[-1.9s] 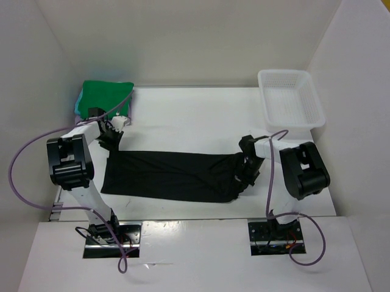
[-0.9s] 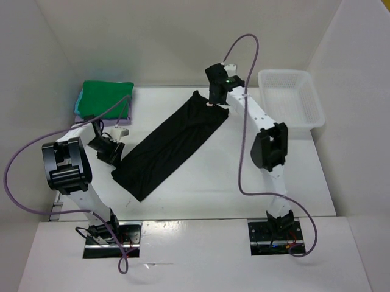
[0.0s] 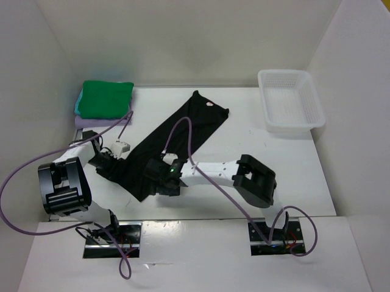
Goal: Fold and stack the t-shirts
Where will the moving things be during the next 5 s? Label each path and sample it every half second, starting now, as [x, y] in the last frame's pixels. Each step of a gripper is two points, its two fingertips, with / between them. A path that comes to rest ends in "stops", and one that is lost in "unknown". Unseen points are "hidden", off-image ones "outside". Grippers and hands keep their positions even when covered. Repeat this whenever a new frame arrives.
black t-shirt: [170, 145] [170, 145] [170, 145] [176, 150] [184, 157] [193, 162] stops
robot's left gripper: [113, 178]/[119, 181] [110, 174]/[118, 178] [110, 174]/[118, 178] [108, 171]/[118, 176] [111, 155]/[123, 167] [143, 152]/[144, 174] [166, 195]/[152, 208] [172, 213]/[160, 217] [172, 214]/[164, 217] [172, 216]/[172, 216] [174, 211]/[174, 211]
robot's right gripper: [155, 193]/[169, 194] [139, 191]/[153, 194] [143, 192]/[146, 193] [146, 194]/[146, 194] [184, 208]/[184, 208] [208, 206]/[221, 212] [212, 201]/[224, 208] [212, 207]/[226, 212] [207, 209]/[221, 213] [202, 216]/[214, 218] [205, 217]/[205, 217]

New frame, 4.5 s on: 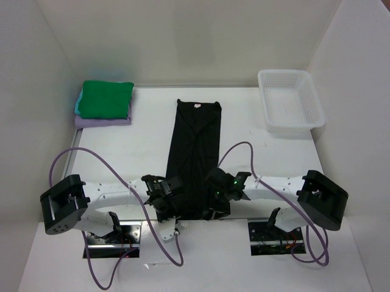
black t-shirt: [193, 162] [193, 162] [194, 147] [194, 142] stops
robot's left gripper: [173, 216]/[173, 216] [175, 209]/[175, 209] [176, 172]/[176, 172] [181, 147]/[181, 147] [182, 139]/[182, 139] [177, 137]/[177, 137] [169, 125]/[170, 140] [169, 168]/[160, 184] [171, 161]/[167, 171] [171, 165]/[171, 165] [171, 166]/[171, 166]
robot's right gripper: [202, 216]/[213, 218] [205, 216]/[205, 216] [207, 185]/[207, 185] [214, 159]/[214, 159] [215, 149]/[215, 149] [217, 135]/[223, 138] [215, 153]/[226, 155] [207, 168]/[220, 173] [202, 171]/[214, 176] [201, 173]/[211, 178] [208, 176]/[208, 176]

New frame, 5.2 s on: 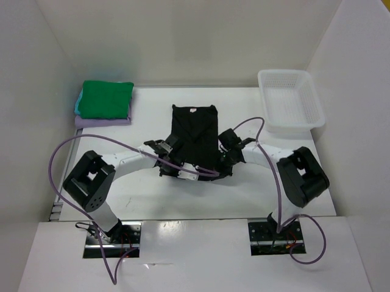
black t-shirt: [194, 143] [193, 158] [193, 166] [195, 163] [196, 160] [196, 160] [196, 160] [196, 160] [197, 160] [200, 162] [195, 158]
robot's left gripper: [173, 174]/[173, 174] [165, 192]/[165, 192] [174, 155]/[174, 155] [182, 137]/[183, 137] [181, 123]/[186, 129] [190, 127]/[193, 134] [181, 132]/[186, 138] [174, 125]/[184, 135] [174, 147]/[182, 152] [183, 154]/[190, 158] [187, 159]/[187, 159]
robot's right gripper: [210, 179]/[210, 179] [204, 202]/[204, 202] [211, 173]/[211, 173] [217, 160]/[217, 160] [229, 137]/[235, 143] [221, 147]/[221, 147] [222, 145]/[222, 145] [219, 127]/[224, 129] [229, 136]/[236, 139] [232, 134]/[239, 137] [236, 132]/[243, 136]

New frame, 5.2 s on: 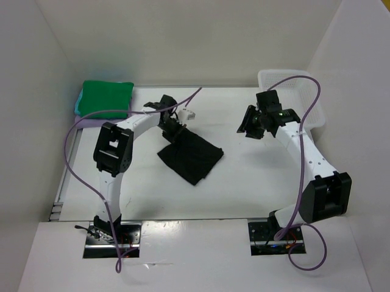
black t-shirt: [190, 155] [162, 118] [135, 92] [116, 89] [106, 94] [105, 96] [104, 97] [104, 97] [104, 97] [104, 96] [105, 94]
robot's left gripper: [178, 146]/[178, 146] [154, 105]/[154, 105] [129, 75]/[129, 75] [100, 82]/[100, 82] [83, 94]/[84, 94] [68, 95]/[87, 100] [65, 78]/[85, 88] [104, 83]/[114, 97] [101, 86]/[107, 94] [91, 75]/[101, 83] [80, 67]/[95, 74]
robot's right gripper: [238, 131]/[246, 135] [241, 131]/[249, 135] [243, 136]/[250, 139] [243, 138]/[251, 142] [241, 139]/[248, 143] [235, 141]/[243, 145] [231, 146]/[238, 150] [229, 143]/[236, 146] [228, 141]/[236, 145] [225, 141]/[233, 144] [219, 143]/[227, 145]

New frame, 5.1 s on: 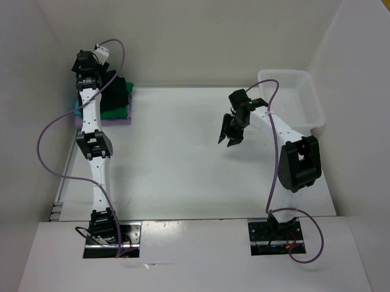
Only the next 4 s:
robot's left gripper: [78, 66]/[94, 73] [63, 68]/[83, 75] [60, 73]/[78, 80] [67, 79]/[83, 87] [65, 75]/[81, 83] [50, 52]/[71, 56] [67, 54]/[89, 60] [175, 134]/[181, 146] [198, 174]/[202, 189]
robot's right gripper: [219, 143]/[227, 145] [219, 143]/[227, 146] [216, 146]/[224, 148] [205, 146]/[215, 148] [205, 148]/[214, 150] [204, 149]/[214, 151] [216, 130]/[234, 135] [236, 138]/[256, 145] [241, 139]/[259, 146]

